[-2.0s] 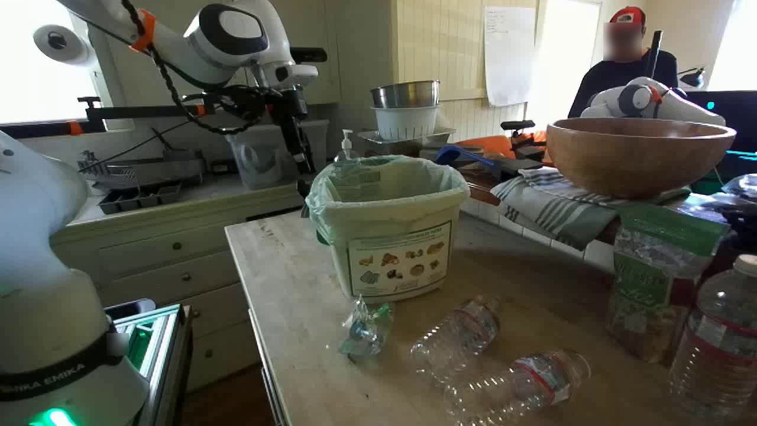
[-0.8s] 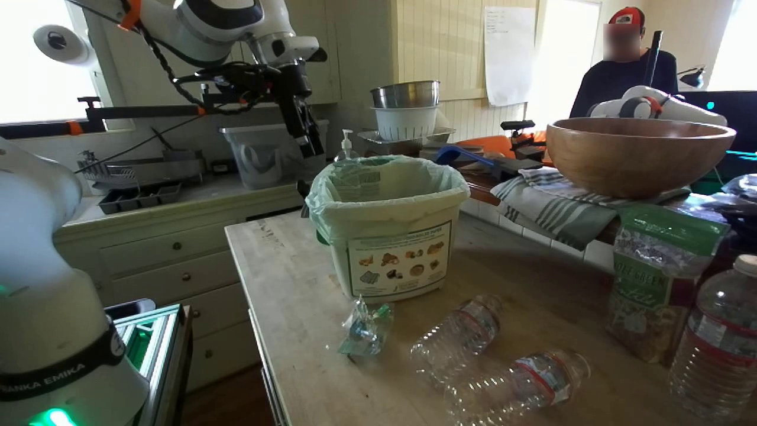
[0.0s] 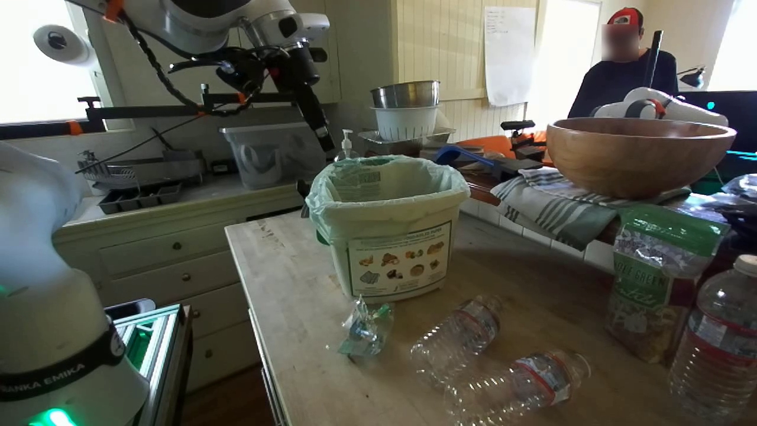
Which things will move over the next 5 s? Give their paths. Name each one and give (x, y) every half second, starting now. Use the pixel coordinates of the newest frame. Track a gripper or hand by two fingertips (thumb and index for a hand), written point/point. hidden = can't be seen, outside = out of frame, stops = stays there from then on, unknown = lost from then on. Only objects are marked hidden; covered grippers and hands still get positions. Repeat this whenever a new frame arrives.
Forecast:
human hand holding controller on the left: outside (521, 108)/(517, 113) (537, 98)/(531, 103) outside outside outside outside outside (555, 102)/(550, 108) (559, 90)/(553, 95) (565, 99)/(559, 104)
gripper: (331, 149)/(330, 149) (338, 153)/(332, 153) (365, 133)/(362, 135) (398, 136)/(397, 130) (426, 197)/(410, 181) (429, 197)/(412, 182) (441, 224)/(409, 207) (445, 301)/(400, 273) (444, 338)/(395, 309) (463, 348)/(414, 320) (471, 354)/(424, 324)

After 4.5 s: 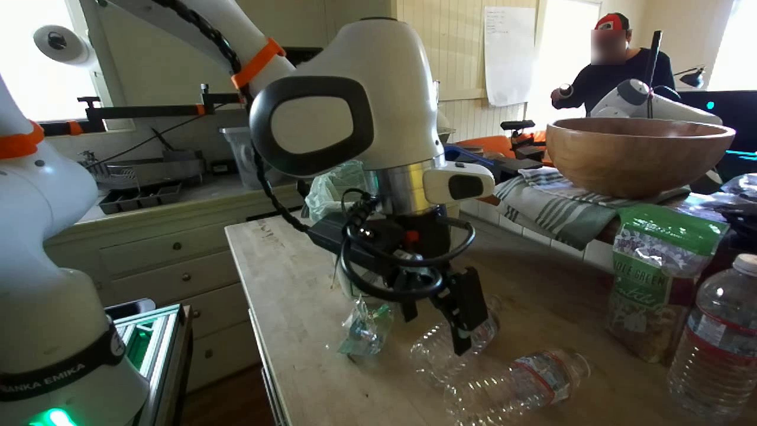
clear plastic bottle with red label: (457, 338) (457, 338) (457, 338) (458, 339) (459, 339) (461, 340) (461, 340) (462, 339) (476, 315) (489, 291) (501, 262)
human hand holding controller on the left: (558, 90)/(552, 95) (565, 98)/(558, 103) (571, 107)/(564, 111) outside outside outside outside outside outside outside outside
gripper: (462, 348)/(412, 320) (471, 353)/(424, 323) (467, 360)/(422, 329) (461, 365)/(426, 340) (471, 364)/(425, 333) (459, 383)/(410, 349) (459, 377)/(413, 347) (453, 375)/(417, 349) (451, 368)/(430, 353) (468, 334)/(456, 328) (491, 285)/(478, 283)

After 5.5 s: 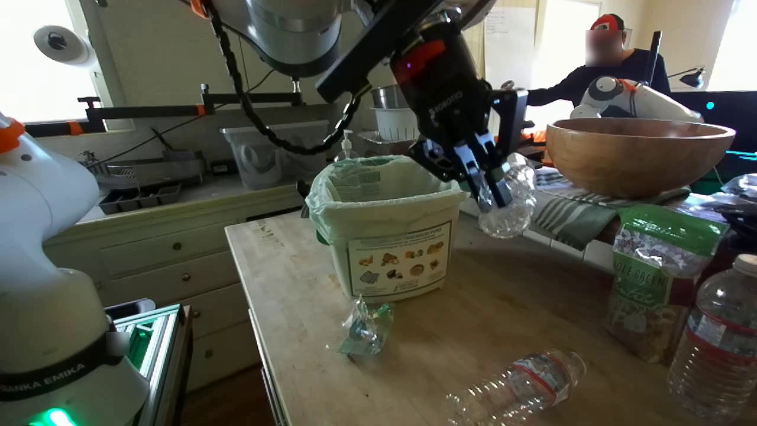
clear plastic bottle with red label: (506, 196) (472, 159) (444, 146) (421, 155) hidden hidden hidden hidden hidden hidden hidden
gripper: (505, 202)/(492, 206) (477, 152)/(465, 159) (457, 124)/(448, 131) (438, 127)/(431, 134) (436, 110)/(413, 135) (454, 78)/(413, 123) (490, 94)/(424, 150) (498, 180)/(427, 211) (505, 253)/(442, 252) (505, 251)/(443, 250) (523, 316)/(467, 285)

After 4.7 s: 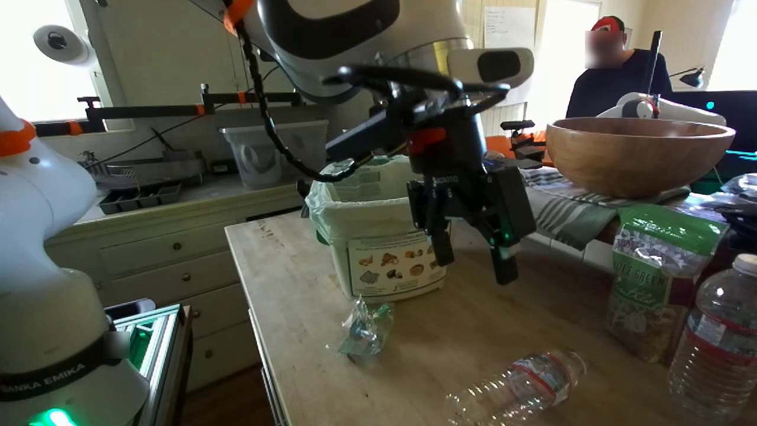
clear plastic bottle with red label: (517, 391) (517, 391) (516, 391) (515, 391) (512, 390) (505, 382) (506, 364) (508, 334) (497, 286) (473, 228) (456, 183)
gripper: (507, 281)/(448, 266) (545, 338)/(487, 300) (571, 370)/(506, 327) (582, 392)/(514, 348) (559, 403)/(512, 370) (545, 387)/(521, 369) (551, 366)/(520, 347) (543, 328)/(532, 323) (527, 280)/(515, 277) (491, 225)/(485, 226) (471, 188)/(463, 190)

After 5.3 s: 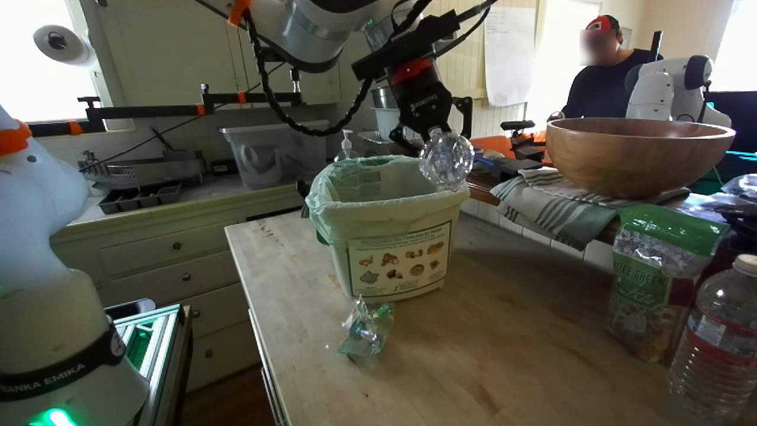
clear plastic bottle with red label: (446, 160) (437, 152) (428, 151) (417, 196) (416, 201) (416, 201) (416, 201) (416, 201) (416, 201) hidden hidden
white compost bin with green liner: (388, 227) (388, 227) (388, 227) (388, 227) (388, 227) (388, 227) (388, 227) (388, 227) (388, 227) (412, 234) (441, 242)
gripper: (457, 172)/(448, 176) (443, 169)/(431, 175) (432, 173)/(419, 182) (432, 161)/(403, 184) (437, 139)/(404, 168) (446, 163)/(399, 189) (439, 181)/(390, 194) (435, 199)/(390, 200) (429, 221)/(406, 212) (455, 219)/(449, 214) (494, 232)/(490, 226)

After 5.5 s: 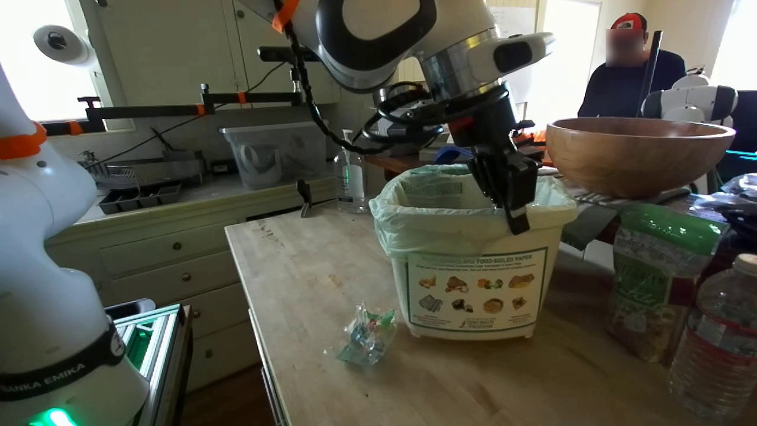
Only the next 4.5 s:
clear plastic bottle with red label: hidden (487, 217) (494, 220) (499, 222) (500, 221) (508, 225) stops
white compost bin with green liner: (471, 251) (459, 255) (456, 260) stops
human hand holding controller on the left: outside (562, 89)/(556, 93) (546, 86)/(540, 91) outside outside outside outside outside outside outside
gripper: (521, 231)/(514, 227) (521, 225)/(512, 222) (527, 229)/(515, 227) (547, 241)/(501, 233) (554, 204)/(492, 200) (498, 200)/(451, 193) (419, 192)/(387, 179) (360, 219)/(339, 192) (349, 234)/(328, 206) (346, 236)/(328, 209)

